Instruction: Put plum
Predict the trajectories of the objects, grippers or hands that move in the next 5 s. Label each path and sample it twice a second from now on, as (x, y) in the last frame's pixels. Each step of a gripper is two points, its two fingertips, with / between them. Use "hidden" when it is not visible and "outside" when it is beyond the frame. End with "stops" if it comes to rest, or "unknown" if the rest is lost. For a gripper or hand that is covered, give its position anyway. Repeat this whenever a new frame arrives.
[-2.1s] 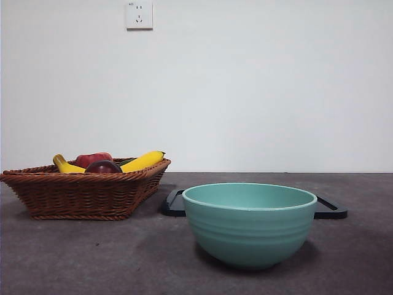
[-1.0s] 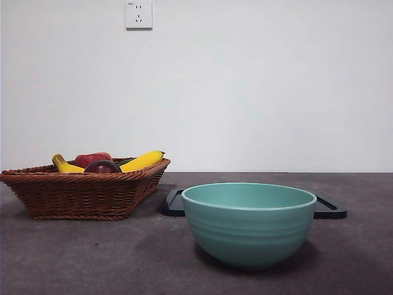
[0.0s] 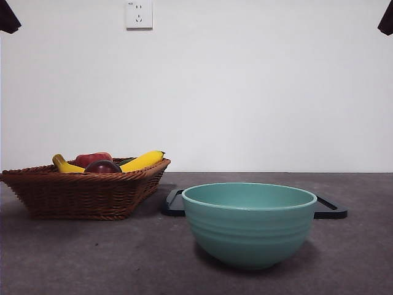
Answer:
dark red plum: (103, 178) (103, 178) (103, 178) (103, 178) (103, 178) (103, 178) (117, 126) (163, 82) (227, 136) (246, 202) (241, 215)
left gripper: (14, 32)/(20, 26) outside (7, 53)/(54, 13) (63, 94)/(112, 78) (78, 162)/(124, 158) (85, 179)/(123, 178) (100, 127)/(136, 127) (144, 86)/(185, 82) (205, 141)/(252, 134) (223, 203)/(272, 202) (218, 216)/(268, 216)
right gripper: (379, 28)/(386, 34) (360, 9)/(392, 52) stops

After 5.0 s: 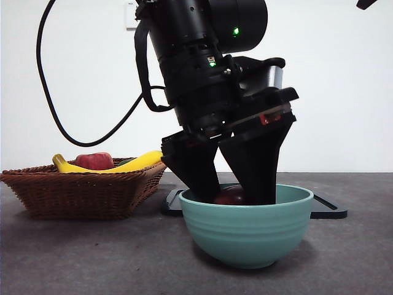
dark red plum: (241, 215) (245, 216) (245, 216) (245, 216) (245, 216) (245, 216) (246, 215) (252, 181) (246, 146) (243, 174) (241, 179)
teal bowl: (246, 225) (249, 225) (249, 225) (249, 225) (249, 225) (249, 225) (249, 225) (249, 190) (245, 152) (244, 179) (244, 186)
left gripper: (218, 216)/(268, 216) (196, 70)/(238, 45) outside (45, 50)/(74, 1) (41, 64)/(69, 2) (41, 64)/(69, 2) (43, 63)/(70, 1) stops
right gripper: (359, 8)/(392, 55) (359, 8)/(392, 55) (359, 8)/(392, 55) (353, 14)/(390, 62) (344, 23)/(386, 74) (285, 161)/(330, 180) (282, 207)/(306, 207) (284, 178)/(293, 179) (276, 142)/(283, 144) (271, 170)/(277, 171) (286, 99)/(301, 104)

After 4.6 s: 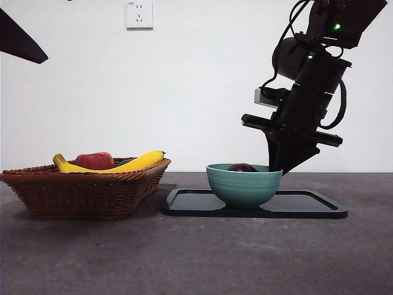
left gripper: (45, 61)/(72, 0) (45, 61)/(72, 0) (45, 61)/(72, 0) (45, 61)/(72, 0) (54, 55)/(82, 0) (119, 48)/(151, 4) (195, 98)/(227, 76) (220, 139)/(252, 133) (230, 161)/(262, 162) (233, 168)/(264, 169) (236, 176)/(263, 177)
right gripper: (271, 176)/(276, 178) (290, 76)/(308, 83) (351, 22)/(364, 36) outside outside outside outside outside outside outside outside

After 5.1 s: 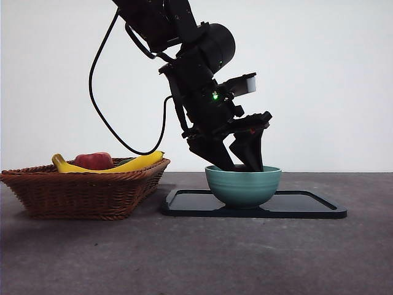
dark red plum: (243, 179) (242, 175) (205, 58) (141, 90) (103, 138) (104, 178) stops
left gripper: (237, 176)/(262, 177) (235, 171)/(259, 173) (196, 55)/(221, 53) (131, 84)/(158, 83) (93, 131)/(121, 132) (92, 167)/(122, 167) (88, 121)/(122, 109) (73, 53)/(103, 19) (53, 45)/(82, 0) stops
right gripper: outside outside outside outside outside outside outside outside outside (278, 74)/(306, 89) (267, 123)/(295, 133)

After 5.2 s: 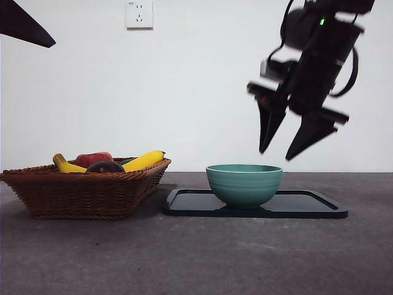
teal bowl: (244, 186) (245, 184) (252, 94) (254, 127) (257, 209) (257, 226) stops
left gripper: (53, 45)/(82, 0) (53, 45)/(82, 0) (53, 45)/(82, 0) (53, 45)/(82, 0) (53, 45)/(82, 0) (53, 45)/(81, 0) (51, 46)/(79, 0) (47, 44)/(69, 4) (52, 25)/(58, 16) (53, 23)/(58, 17) outside
right gripper: (261, 153)/(287, 160) (270, 172)/(279, 174) (283, 85)/(290, 87) (285, 111)/(295, 113) (288, 192)/(299, 191) (274, 192)/(307, 195) (291, 65)/(324, 84) outside (381, 10)/(389, 17) (378, 8)/(386, 15) (373, 5)/(381, 12)

